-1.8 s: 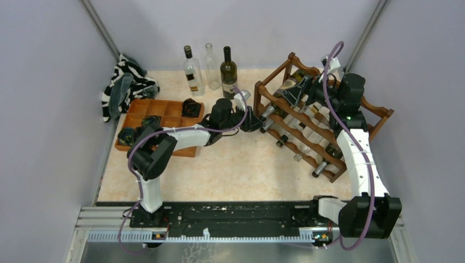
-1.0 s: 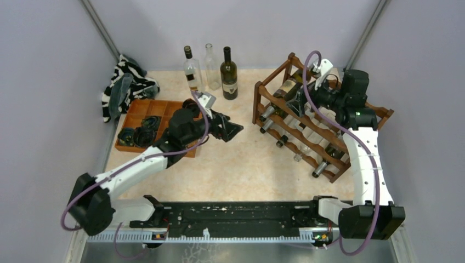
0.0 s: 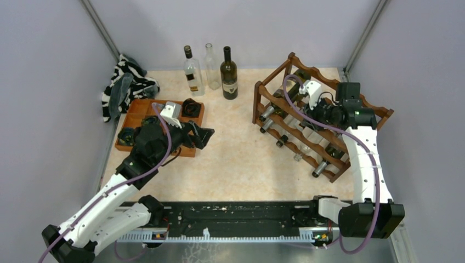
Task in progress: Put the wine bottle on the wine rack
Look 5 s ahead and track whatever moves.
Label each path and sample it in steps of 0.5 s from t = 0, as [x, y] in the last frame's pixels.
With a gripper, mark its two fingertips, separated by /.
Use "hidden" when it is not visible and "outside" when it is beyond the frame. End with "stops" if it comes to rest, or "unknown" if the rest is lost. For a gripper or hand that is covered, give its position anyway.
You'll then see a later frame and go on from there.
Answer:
dark green wine bottle: [229, 76] [229, 76] [229, 76] [229, 76] [229, 76] [229, 76] [229, 76] [229, 76] [228, 81] [221, 109] [226, 144]
wooden wine rack: [314, 118] [310, 119] [305, 118] stops
robot's left gripper: [196, 125]/[213, 130] [200, 115]/[217, 119] [204, 99]/[222, 103] [210, 79]/[227, 82] [211, 77]/[227, 81] [208, 48]/[227, 53] [216, 52]/[233, 57] [223, 57]/[233, 60] [228, 57]/[233, 59] [216, 81]/[221, 84] [213, 123]/[216, 125]
robot's right gripper: [302, 122]/[304, 120] [296, 122]/[298, 120] [287, 119]/[289, 117] [274, 111]/[286, 99] [279, 108]/[291, 91] [285, 101]/[298, 84] [285, 94]/[298, 79] [284, 96]/[297, 82] [283, 100]/[294, 86] [266, 120]/[272, 99] [242, 143]/[243, 122]

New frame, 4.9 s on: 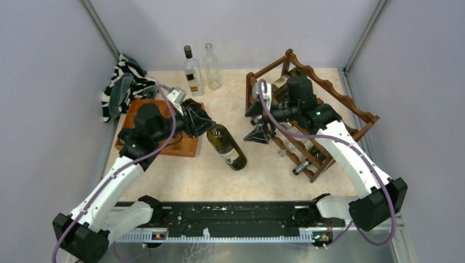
dark green wine bottle: [224, 144] [234, 143] [241, 145] [243, 154] [245, 162] [245, 159] [243, 157] [243, 157] [244, 154] [245, 151] [247, 147]
robot's left gripper: [212, 119]/[215, 122] [217, 121]/[219, 122] [222, 117]/[224, 118] [206, 117]/[212, 122] [218, 150]/[223, 149] [228, 165]/[232, 164] [231, 167]/[233, 167] [231, 168]/[232, 168] [229, 174]/[229, 173] [226, 178]/[226, 178] [227, 169]/[228, 170]
robot's right gripper: [244, 138]/[245, 116] [235, 155]/[237, 137] [232, 154]/[234, 141] [248, 168]/[246, 152] [255, 170]/[246, 153] [257, 164]/[249, 147] [255, 161]/[247, 144] [256, 162]/[248, 145] [254, 166]/[245, 144] [261, 162]/[250, 138] [273, 137]/[273, 110]

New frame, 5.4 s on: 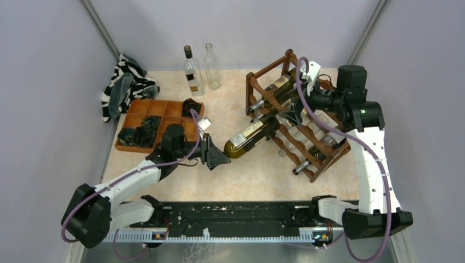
dark green wine bottle: [248, 138] [251, 136] [254, 132] [259, 127] [267, 119] [275, 112] [281, 109] [286, 106] [289, 103] stops
robot's left gripper: [229, 159]/[231, 161] [231, 155]/[233, 158] [234, 152]/[236, 154] [240, 145]/[242, 147] [251, 135]/[254, 138] [262, 126]/[265, 130] [267, 120]/[271, 124] [269, 120]/[273, 123] stops
robot's right gripper: [280, 113]/[292, 92] [283, 115]/[296, 100] [284, 118]/[292, 109] [285, 115]/[287, 113] [285, 115]/[287, 113] [285, 115]/[287, 113] [285, 115]/[287, 113] [282, 115]/[287, 111] [278, 116]/[290, 105] [294, 103]/[307, 96] [294, 104]/[308, 99]

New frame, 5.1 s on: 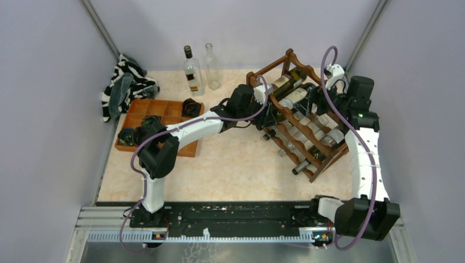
robot's left gripper: [272, 119]/[276, 122] [273, 121]/[277, 123] [274, 120]/[278, 121] [275, 119]/[279, 121] [274, 119]/[278, 121] [275, 119]/[279, 121] [276, 117]/[279, 120] [276, 117]/[280, 119] [276, 115]/[282, 118] [272, 110]/[280, 116] [264, 114]/[272, 122]
robot's right gripper: [295, 104]/[309, 99] [296, 104]/[310, 101] [296, 104]/[311, 101] [297, 104]/[311, 101] [297, 98]/[311, 106] [291, 98]/[302, 111] [292, 94]/[301, 106] [293, 92]/[302, 104] [294, 91]/[303, 104] [297, 92]/[305, 104] [299, 92]/[307, 104]

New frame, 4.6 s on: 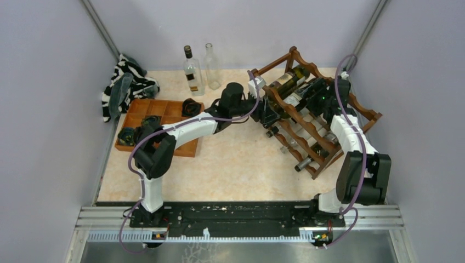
robot's left gripper: [271, 110]/[279, 116] [262, 114]/[271, 122] [262, 118]/[271, 125] [269, 122]/[272, 124] [272, 119]/[275, 122] [273, 117]/[277, 119] [274, 116]/[278, 118] [274, 116]/[278, 118] [270, 113]/[279, 117] [263, 110]/[273, 117] [218, 102]/[233, 111]
robot's right gripper: [297, 92]/[306, 104] [299, 92]/[307, 104] [299, 92]/[307, 104] [299, 92]/[307, 104] [299, 88]/[310, 103] [299, 88]/[310, 103] [299, 91]/[312, 106] [302, 90]/[316, 103] [313, 71]/[332, 80] [301, 83]/[320, 80] [289, 103]/[298, 87]

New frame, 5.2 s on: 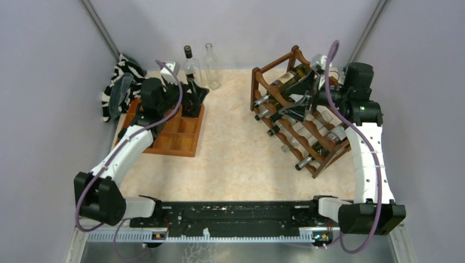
clear labelled bottle with black cap: [193, 74] [193, 74] [193, 74] [191, 76] [199, 85] [213, 101] [229, 127] [240, 142] [245, 147] [256, 163] [256, 161]
robot's left gripper: [190, 86]/[207, 89] [175, 60]/[192, 60] [181, 55]/[195, 56] [187, 54]/[193, 55] [176, 46]/[182, 47] [215, 102]/[218, 104] [224, 117]/[227, 118] [228, 119]/[232, 118] [226, 116]/[233, 114] [209, 120]/[220, 126] [228, 148]/[236, 151]
robot's right gripper: [279, 110]/[286, 91] [272, 112]/[279, 92] [271, 113]/[278, 94] [270, 114]/[277, 96] [270, 117]/[277, 97] [261, 133]/[262, 110] [244, 147]/[246, 127] [237, 153]/[241, 136] [237, 151]/[239, 139] [258, 171]/[255, 157] [267, 174]/[260, 158]

